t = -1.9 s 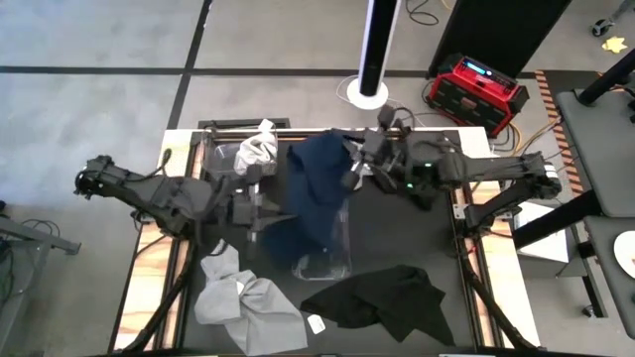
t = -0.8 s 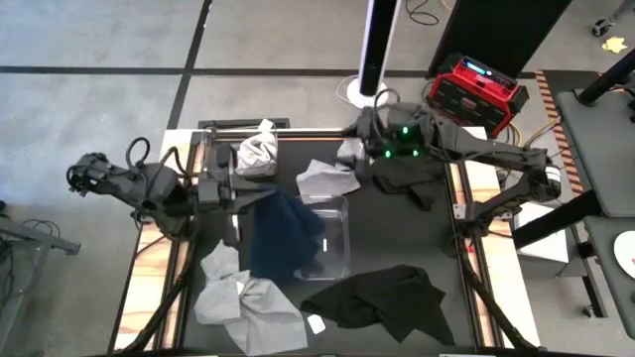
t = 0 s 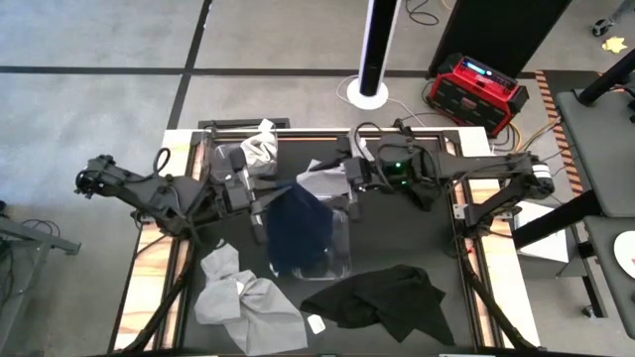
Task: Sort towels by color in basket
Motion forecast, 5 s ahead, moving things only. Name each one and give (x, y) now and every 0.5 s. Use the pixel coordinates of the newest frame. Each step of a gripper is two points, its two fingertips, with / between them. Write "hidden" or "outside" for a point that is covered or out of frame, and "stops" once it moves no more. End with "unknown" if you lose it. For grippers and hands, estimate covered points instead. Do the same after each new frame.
navy blue towel: (299, 227) (297, 196) (303, 227) (311, 205) (317, 203) (321, 202) (321, 205) (321, 209) (319, 210) (314, 207) (310, 204)
left gripper: (291, 185)/(291, 187) (292, 183)/(292, 185) (299, 187)/(299, 189) (282, 174)/(294, 191) (270, 161)/(285, 192) (278, 181)/(290, 218) (289, 193)/(297, 218) (301, 206)/(304, 217) (308, 212)/(308, 214) (308, 208)/(308, 210) (308, 203)/(308, 205)
right gripper: (309, 170)/(319, 199) (307, 173)/(316, 206) (301, 181)/(308, 208) (311, 189)/(313, 194) (317, 182)/(318, 185) (321, 177)/(322, 179) (322, 176)/(323, 178) (323, 174)/(323, 177) (323, 174)/(323, 177) (321, 176)/(321, 179) (319, 178)/(320, 181)

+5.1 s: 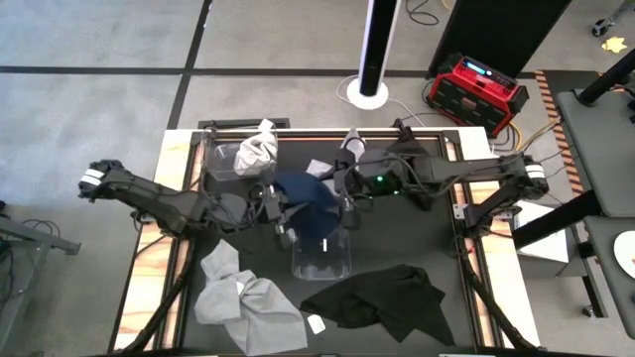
navy blue towel: (309, 203) (311, 205) (316, 192) (333, 198) (330, 205) (326, 212) (323, 217) (321, 220) stops
left gripper: (309, 202)/(309, 204) (312, 202)/(313, 205) (290, 186)/(301, 219) (266, 171)/(281, 203) (265, 165)/(280, 193) (264, 160)/(278, 183) (265, 159)/(279, 181) (268, 162)/(281, 183) stops
right gripper: (319, 178)/(319, 181) (319, 200)/(320, 203) (326, 186)/(327, 189) (343, 190)/(344, 193) (333, 201)/(335, 203) (323, 211)/(325, 213) (319, 218)/(322, 220) (319, 224)/(322, 226) (319, 228)/(323, 231) (319, 226)/(324, 233) (319, 224)/(325, 236)

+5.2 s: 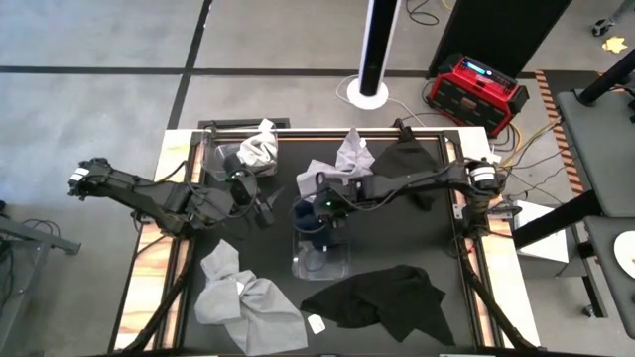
left gripper: (270, 165)/(283, 186) (271, 172)/(282, 195) (271, 179)/(281, 204) (271, 198)/(278, 226) (262, 251)/(255, 276) (247, 269)/(233, 289) (243, 273)/(231, 288) (242, 277)/(233, 286) (240, 280)/(236, 284) (239, 279)/(235, 282) (239, 273)/(238, 276)
right gripper: (319, 223)/(325, 237) (316, 220)/(322, 237) (314, 217)/(319, 238) (317, 216)/(321, 239) (345, 232)/(348, 253) (350, 244)/(354, 264) (348, 248)/(353, 268) (346, 250)/(351, 271) (344, 252)/(349, 274) stops

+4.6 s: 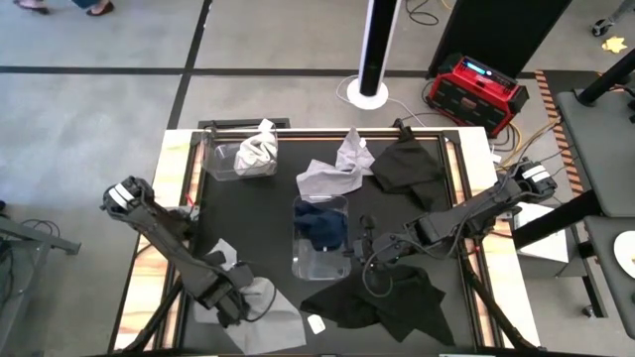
light grey towel: (248, 304) (258, 301) (271, 269) (274, 261) (277, 254) (278, 251) (278, 252) (281, 260) (284, 271) (287, 282) (291, 288)
left gripper: (238, 279)/(235, 282) (239, 272)/(239, 275) (242, 239)/(243, 242) (240, 226)/(241, 229) (237, 213)/(239, 216) (236, 208)/(238, 211) (237, 214)/(241, 220) (249, 230)/(254, 240) (268, 252)/(272, 264) (287, 273)/(290, 288) (294, 281)/(295, 299)
right gripper: (343, 253)/(348, 275) (340, 253)/(346, 275) (338, 249)/(342, 272) (327, 251)/(332, 275) (316, 254)/(322, 278) (306, 256)/(320, 279) (297, 251)/(313, 267) (295, 256)/(307, 265) (297, 269)/(305, 276) (299, 282)/(303, 286) (297, 272)/(299, 274)

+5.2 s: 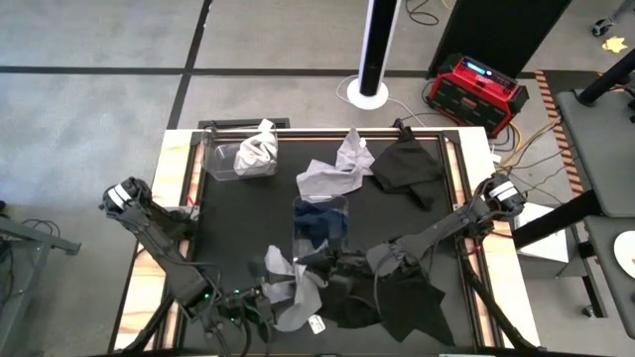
light grey towel: (292, 289) (300, 282) (304, 281) (304, 278) (299, 281) (291, 288) (286, 287) (283, 282) (281, 277) (277, 277) (276, 281)
left gripper: (294, 281)/(295, 299) (284, 273)/(290, 295) (296, 275)/(299, 296) (304, 269)/(313, 283) (301, 285)/(303, 287) (288, 289)/(289, 291) (281, 286)/(283, 288) (279, 281)/(281, 283) (276, 276)/(279, 279) (274, 278)/(283, 285) (273, 279)/(287, 294)
right gripper: (296, 261)/(298, 264) (314, 246)/(314, 249) (315, 245)/(315, 248) (316, 239)/(316, 242) (316, 237)/(317, 242) (310, 249)/(319, 265) (299, 255)/(313, 278) (288, 253)/(300, 276) (276, 250)/(288, 274) (275, 260)/(285, 276) (287, 273)/(295, 282)

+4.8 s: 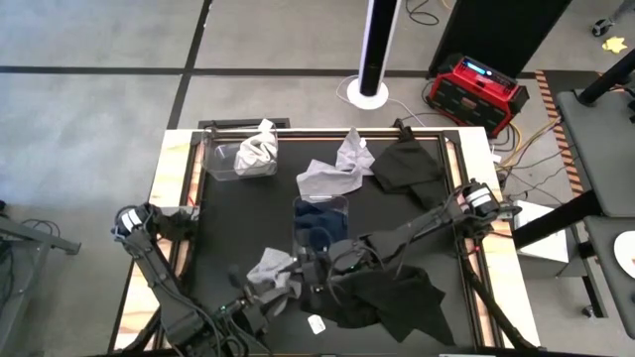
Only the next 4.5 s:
light grey towel: (274, 279) (279, 285) (301, 300) (314, 300) (302, 276) (294, 260) (292, 256) (295, 254) (299, 260) (298, 266)
left gripper: (274, 282)/(289, 293) (272, 276)/(284, 296) (303, 316)/(316, 338) (282, 297)/(281, 299) (274, 254)/(272, 273) (264, 224)/(264, 250) (256, 218)/(262, 242) (257, 217)/(266, 241) (274, 228)/(278, 246) (278, 232)/(278, 252)
right gripper: (279, 271)/(287, 279) (300, 276)/(307, 288) (324, 283)/(326, 293) (329, 304)/(330, 307) (312, 255)/(312, 258) (301, 226)/(301, 229) (300, 220)/(300, 223) (299, 216)/(299, 219) (296, 219)/(298, 222) (296, 227)/(299, 232)

